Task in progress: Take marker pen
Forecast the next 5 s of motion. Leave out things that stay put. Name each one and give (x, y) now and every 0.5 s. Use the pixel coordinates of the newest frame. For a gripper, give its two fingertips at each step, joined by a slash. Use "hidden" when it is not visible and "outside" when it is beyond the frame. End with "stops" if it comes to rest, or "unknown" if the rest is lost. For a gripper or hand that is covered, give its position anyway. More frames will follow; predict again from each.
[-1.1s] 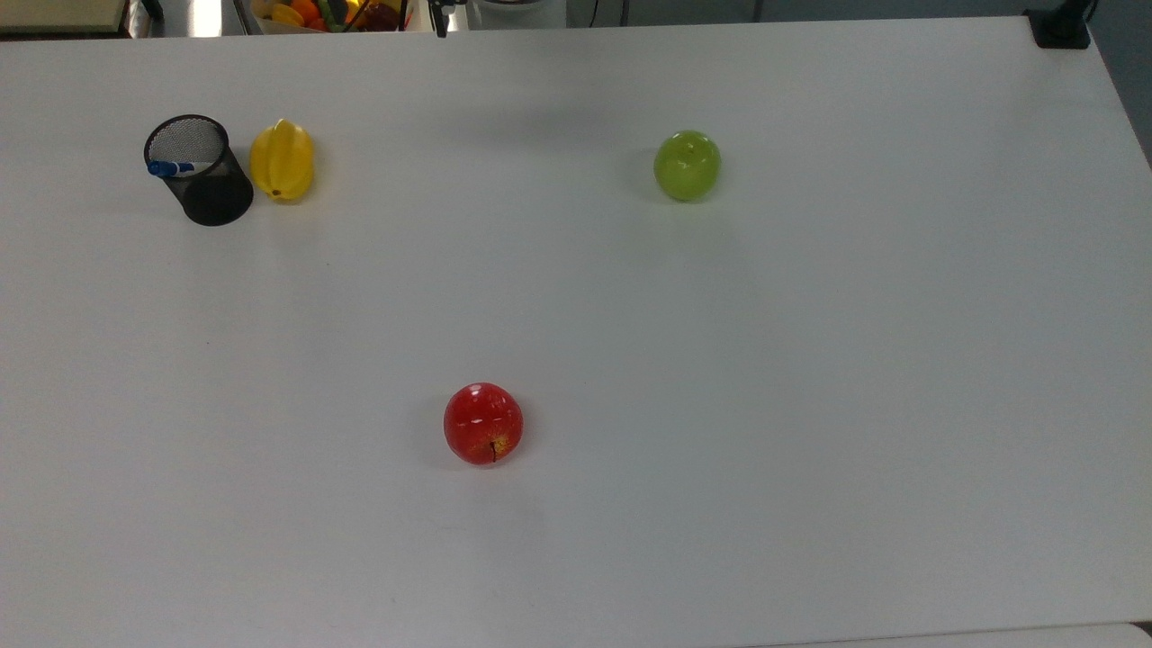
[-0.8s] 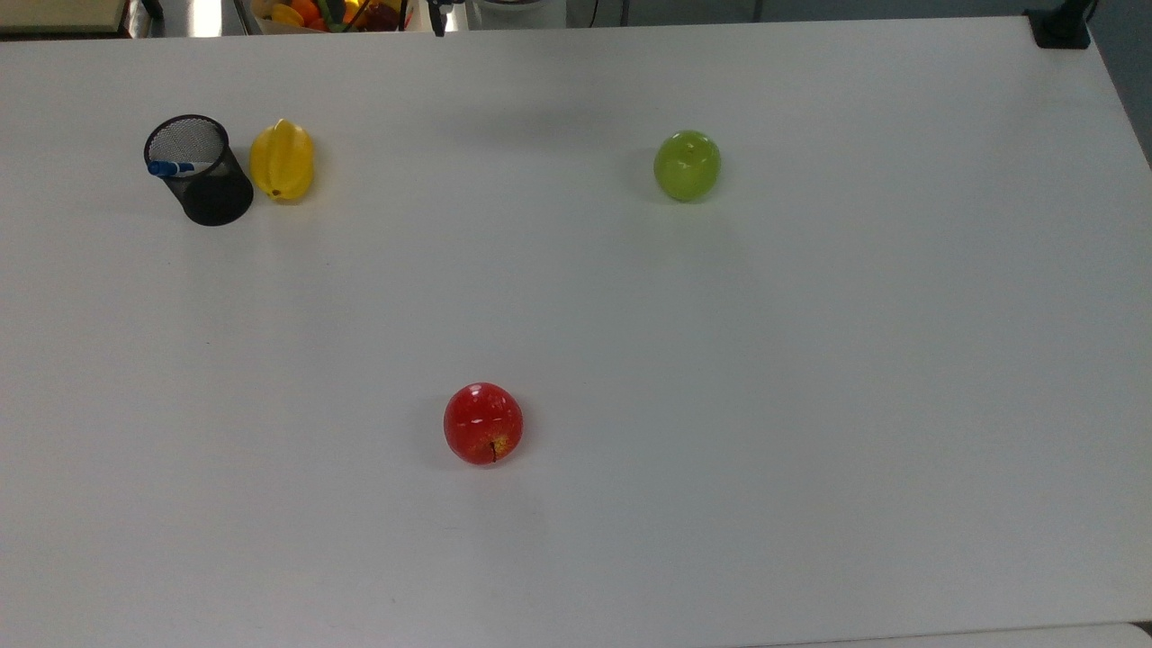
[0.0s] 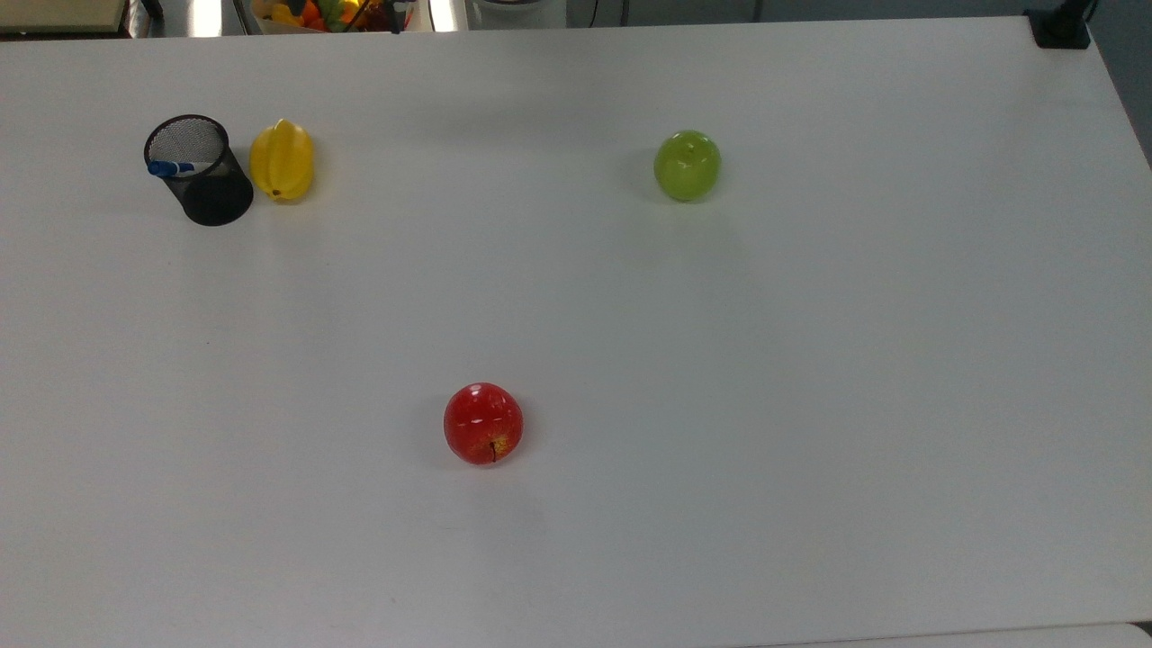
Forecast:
blue and white marker pen: (191, 169) (191, 169) (191, 169) (191, 169) (191, 169) (191, 169) (190, 169) (183, 167) (169, 160) (170, 134) (293, 118)
gripper: (304, 13)/(393, 29) (208, 7)/(295, 28) (108, 31)/(188, 54) (105, 104)/(176, 126) (127, 155)/(175, 171) (133, 161)/(169, 172) (141, 167)/(168, 175) (131, 168)/(147, 173) (115, 160)/(128, 164) (109, 115)/(123, 118) (243, 115)/(257, 117)

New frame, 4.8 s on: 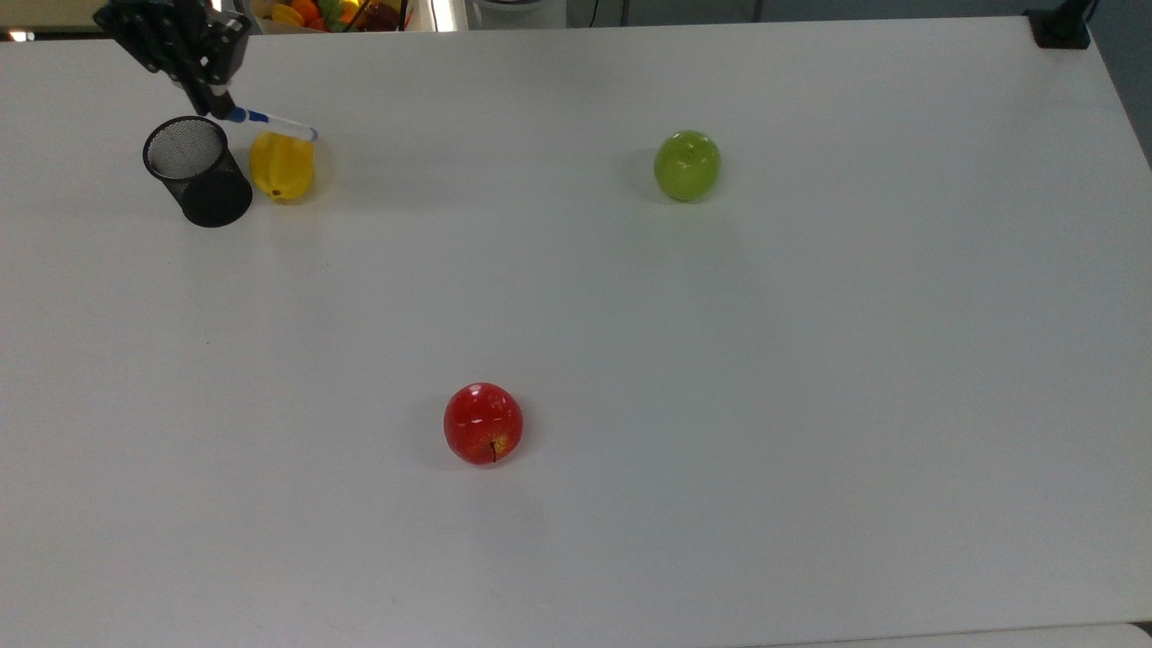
blue and white marker pen: (266, 121) (353, 112) (412, 125) hidden hidden hidden hidden (511, 198) stops
gripper: (210, 112)/(224, 115) (301, 114)/(314, 116) (373, 136)/(387, 136) (437, 177)/(451, 177) (473, 195)/(486, 195) (502, 216)/(515, 215) (501, 243)/(517, 243) (465, 240)/(531, 243) (401, 179)/(487, 190) (373, 124)/(462, 137) (350, 71)/(439, 86)

